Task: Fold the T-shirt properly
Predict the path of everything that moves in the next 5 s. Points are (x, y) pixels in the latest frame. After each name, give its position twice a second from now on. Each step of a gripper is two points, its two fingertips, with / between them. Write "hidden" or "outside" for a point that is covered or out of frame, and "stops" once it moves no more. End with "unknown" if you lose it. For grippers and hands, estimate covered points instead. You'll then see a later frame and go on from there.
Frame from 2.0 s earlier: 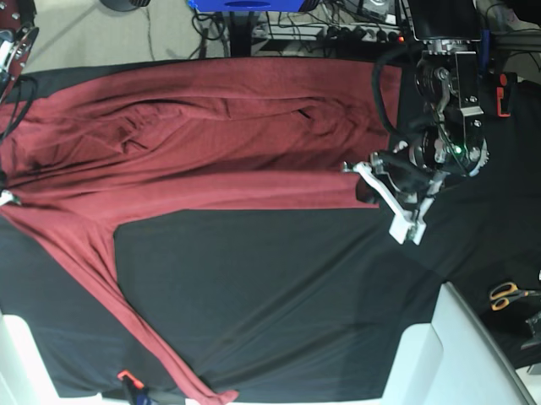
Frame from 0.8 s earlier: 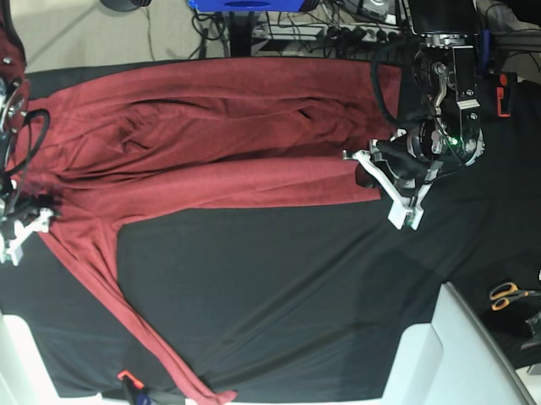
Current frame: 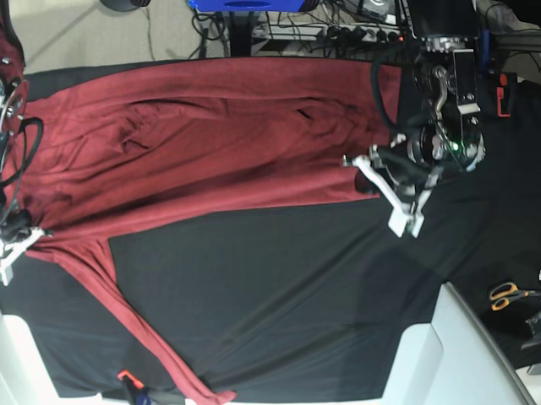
red long-sleeved T-shirt: (183, 158) (183, 161) (183, 157) (184, 165) (185, 169) (185, 171) (186, 172) (186, 169) (184, 160) (182, 155) (181, 151)
robot's left gripper: (363, 190)/(361, 190) (366, 221)/(364, 221) (366, 216)/(365, 215) (375, 231)/(373, 231) (377, 248)/(375, 248) (385, 249)/(383, 249) (397, 250)/(395, 250) (395, 247)/(393, 247) (375, 210)/(374, 210) (373, 184)/(371, 184) (371, 171)/(370, 171)
robot's right gripper: (29, 248)/(27, 248) (24, 255)/(23, 255) (17, 239)/(16, 239) (22, 269)/(20, 269) (24, 279)/(23, 279) (31, 285)/(30, 285) (34, 279)/(33, 279) (33, 277)/(32, 277) (35, 238)/(34, 238) (22, 218)/(20, 218) (19, 205)/(18, 204)

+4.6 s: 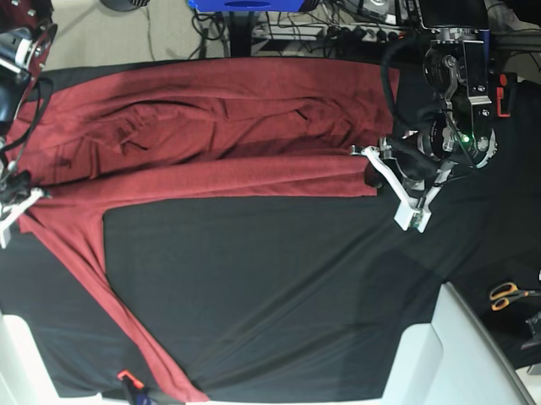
robot's left gripper: (373, 182)/(371, 182) (372, 170)/(370, 169) (372, 161)/(370, 161) (372, 145)/(370, 144) (372, 146)/(370, 146) (375, 146)/(373, 146) (375, 146)/(373, 146) (376, 147)/(374, 147) (402, 164)/(357, 155) (457, 168)/(412, 169) (452, 146)/(406, 141)
robot's right gripper: (24, 212)/(23, 212) (20, 202)/(18, 202) (18, 179)/(17, 179) (25, 172)/(24, 172) (30, 168)/(28, 168) (24, 172)/(23, 172) (29, 165)/(27, 165) (33, 162)/(23, 160) (19, 176)/outside (9, 222)/outside (59, 262)/(32, 252)

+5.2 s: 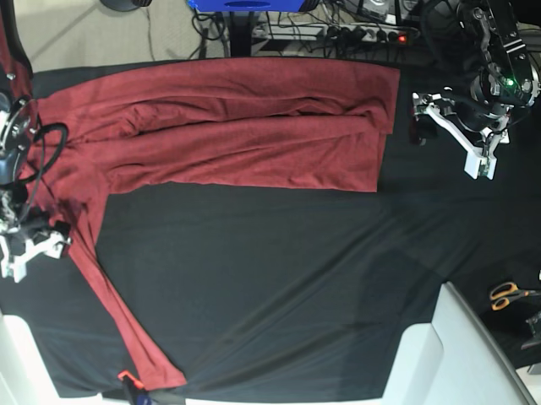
robot's left gripper: (462, 144)/(418, 141) (462, 144)/(417, 141) (461, 143)/(416, 141) (448, 148)/(403, 142) (451, 157)/(405, 152) (450, 158)/(405, 153) (448, 152)/(404, 149) (448, 151)/(404, 148) (448, 151)/(404, 148) (452, 148)/(408, 146) (463, 147)/(420, 148)
robot's right gripper: (64, 258)/(37, 248) (75, 252)/(52, 244) (61, 249)/(60, 249) (59, 244)/(59, 244) (71, 209)/(70, 209) (116, 178)/(115, 178) (133, 148)/(132, 148) (144, 137)/(143, 137) (148, 175)/(108, 185) (128, 271)/(97, 269) (131, 266)/(104, 258)

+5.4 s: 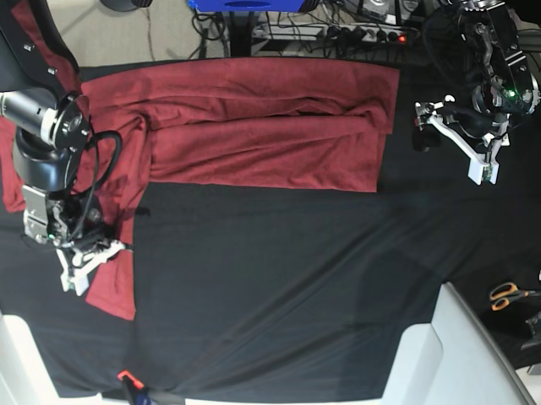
red long-sleeved T-shirt: (183, 139) (183, 139) (184, 136) (187, 131) stops
robot's left gripper: (463, 147)/(420, 148) (463, 147)/(420, 147) (464, 152)/(420, 152) (485, 165)/(442, 163) (505, 145)/(464, 141) (504, 140)/(463, 136) (503, 139)/(462, 135) (495, 137)/(454, 134) (493, 136)/(452, 133) (493, 136)/(452, 134) (477, 144)/(437, 136)
robot's right gripper: (114, 259)/(109, 257) (103, 272)/(103, 271) (114, 249)/(113, 249) (158, 209)/(157, 210) (232, 163)/(231, 164) (270, 131)/(269, 132) (274, 128)/(273, 129) (303, 118)/(302, 119) (315, 104)/(314, 105) (321, 126)/(320, 127) (331, 125)/(300, 167)

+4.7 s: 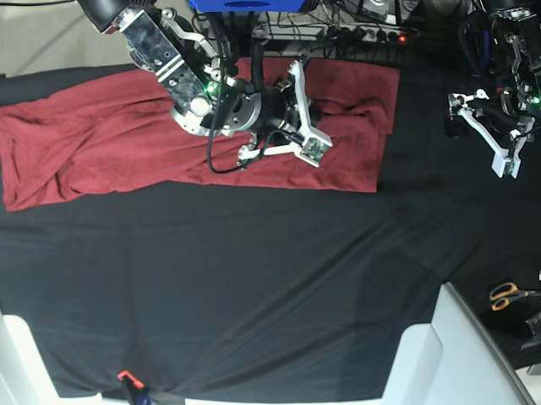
red long-sleeved T-shirt: (189, 130) (189, 130) (189, 130) (189, 129) (189, 129) (188, 128) (229, 132) (228, 134) (201, 134) (187, 134) (180, 134)
robot's left gripper: (493, 136)/(452, 134) (452, 135)/(417, 129) (405, 146)/(376, 146) (371, 144)/(342, 141) (345, 129)/(329, 126) (345, 124)/(343, 124) (421, 142)/(418, 142) (406, 165)/(403, 165) (309, 152)/(306, 151) (249, 152)/(246, 151) (225, 160)/(222, 159)
robot's right gripper: (321, 121)/(316, 128) (255, 177)/(213, 206) (207, 166)/(164, 187) (207, 166)/(164, 187) (207, 166)/(164, 187) (207, 166)/(164, 187) (206, 165)/(164, 186) (206, 165)/(163, 185) (206, 165)/(164, 186) (165, 178)/(121, 192) (160, 179)/(116, 192)

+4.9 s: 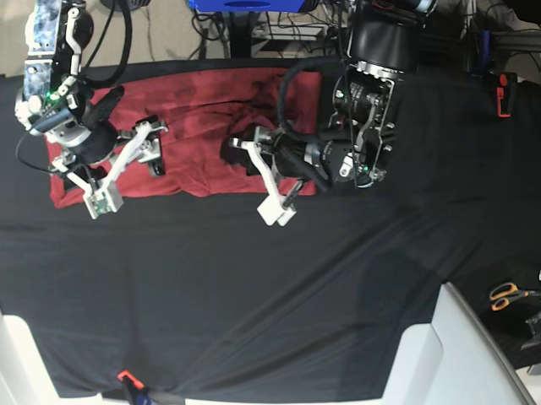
robot's left gripper: (229, 157)/(226, 157) (222, 163)/(219, 162) (216, 166)/(213, 165) (207, 160)/(204, 160) (195, 157)/(192, 157) (191, 161)/(186, 160) (193, 166)/(174, 162) (186, 172)/(167, 168) (155, 164)/(137, 159) (140, 198)/(122, 191) (376, 200)/(376, 200)
robot's right gripper: (160, 179)/(116, 192) (160, 179)/(116, 192) (160, 179)/(116, 192) (157, 180)/(114, 192) (137, 191)/(94, 199) (137, 191)/(94, 199) (137, 191)/(94, 199) (102, 208)/(59, 210) (101, 211)/(58, 213) (104, 204)/(62, 204) (167, 166)/(139, 183)

